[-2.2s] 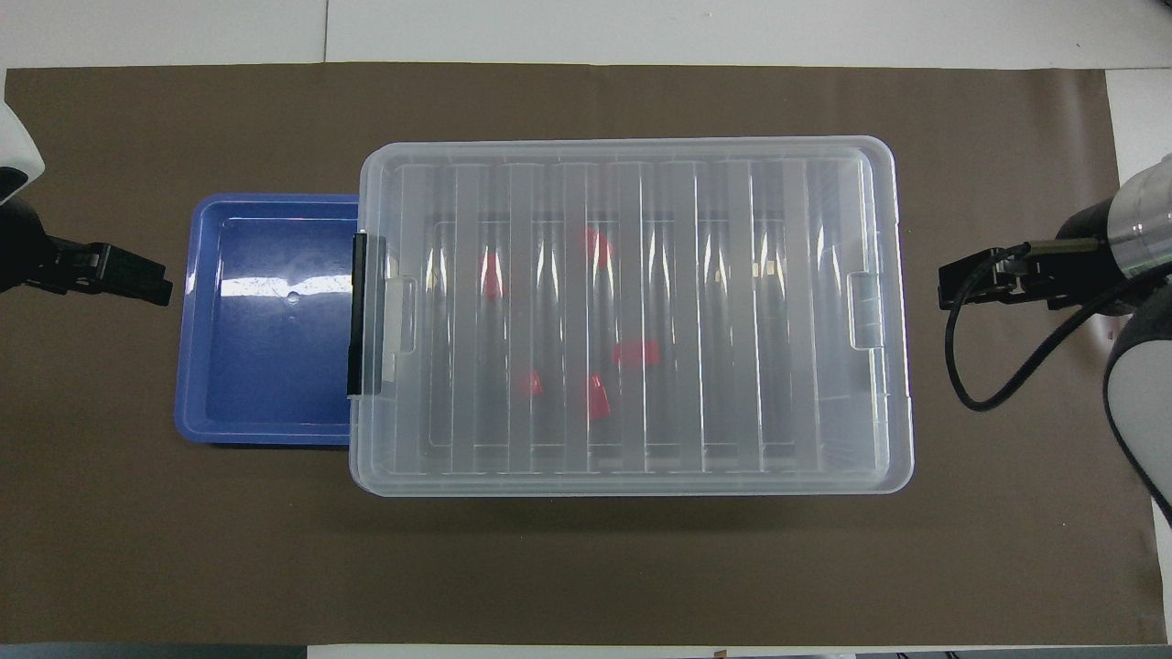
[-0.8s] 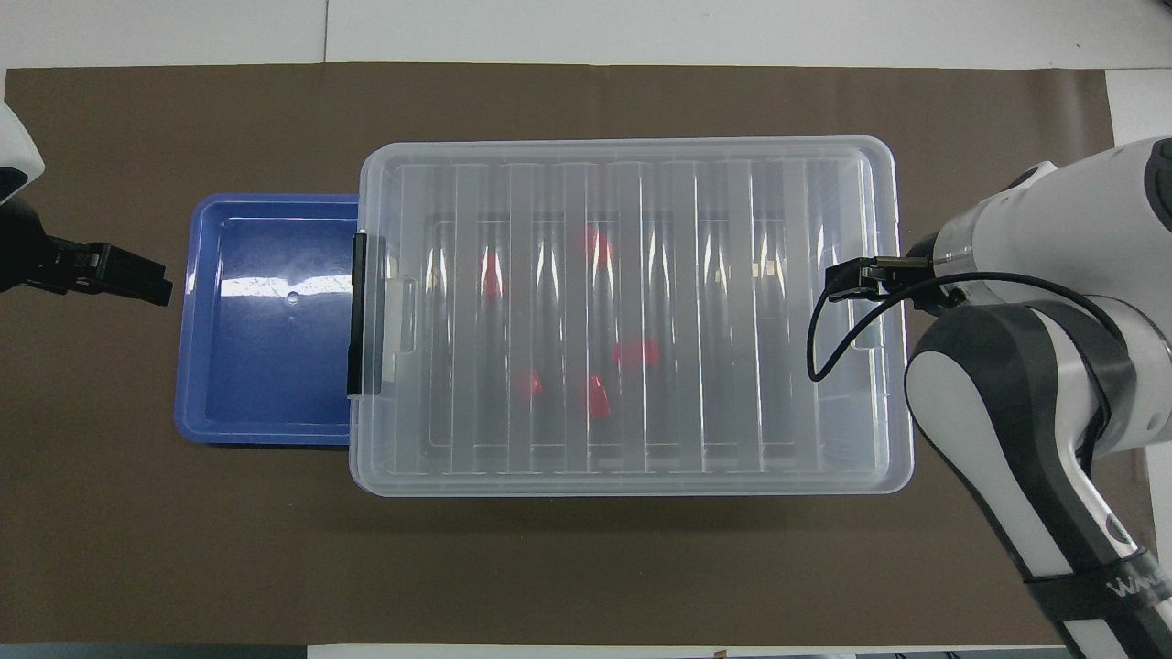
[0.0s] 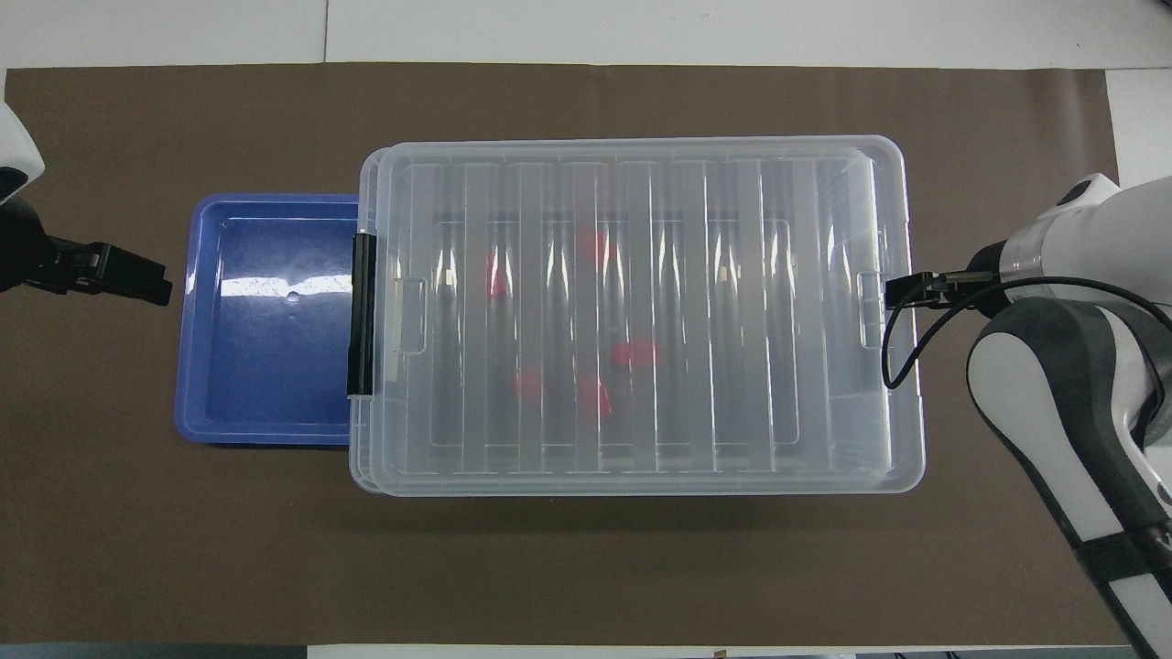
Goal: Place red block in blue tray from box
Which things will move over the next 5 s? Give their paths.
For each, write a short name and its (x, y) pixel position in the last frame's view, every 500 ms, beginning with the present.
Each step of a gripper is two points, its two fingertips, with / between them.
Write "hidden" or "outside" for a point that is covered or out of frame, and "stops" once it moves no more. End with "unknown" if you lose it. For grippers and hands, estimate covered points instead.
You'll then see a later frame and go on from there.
clear plastic box lid: (645, 315) (701, 315) (755, 315) (793, 316) (823, 317) (841, 317) stops
red block: (493, 276) (493, 276) (493, 276) (493, 276) (493, 276) (493, 276) (493, 276) (494, 277) (492, 272) (449, 267) (346, 274)
robot's left gripper: (156, 290)/(61, 281) (156, 290)/(61, 281) (156, 290)/(61, 281) (162, 290)/(67, 280) (289, 271)/(196, 261) (445, 287)/(364, 291) (502, 277)/(432, 284) (516, 272)/(455, 281) (502, 270)/(478, 275) (456, 252)/(430, 258) (351, 274)/(321, 275)
robot's right gripper: (968, 297)/(895, 298) (1027, 290)/(955, 296) (1074, 288)/(1000, 297) (1118, 287)/(1044, 299) (1151, 288)/(1075, 303) (1170, 286)/(1094, 303) outside/(1099, 291) (1064, 271)/(971, 283) (1036, 287)/(942, 289) (1047, 284)/(954, 285) (1169, 275)/(1104, 284)

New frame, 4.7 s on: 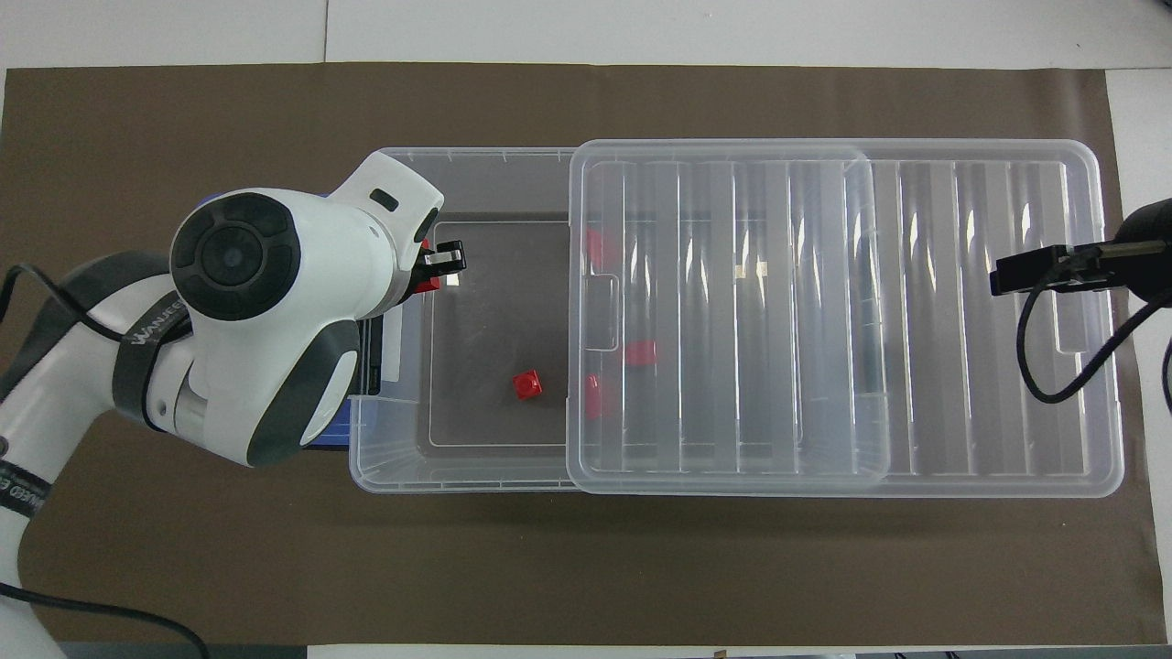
clear plastic box lid: (842, 317) (842, 317) (842, 317) (819, 315) (750, 313) (701, 313) (658, 313) (632, 315) stops
red block: (425, 267) (308, 277) (273, 289) (272, 295) stops
robot's left gripper: (432, 259)/(404, 265) (314, 278)/(284, 278) (284, 287)/(259, 286) (280, 296)/(256, 294) (296, 298)/(241, 293) (278, 275)/(207, 269) (241, 265)/(157, 260) (172, 261)/(73, 259) (159, 285)/(62, 286) stops
robot's right gripper: (1092, 278)/(1000, 281) outside/(1141, 297) (1138, 296)/(1138, 296) (1092, 286)/(1092, 286) (1020, 279)/(1019, 279) (969, 278)/(968, 278) (925, 279)/(925, 279) (909, 281)/(908, 281) (967, 270)/(928, 270) (1101, 281)/(1005, 274) (1109, 282)/(1011, 277)

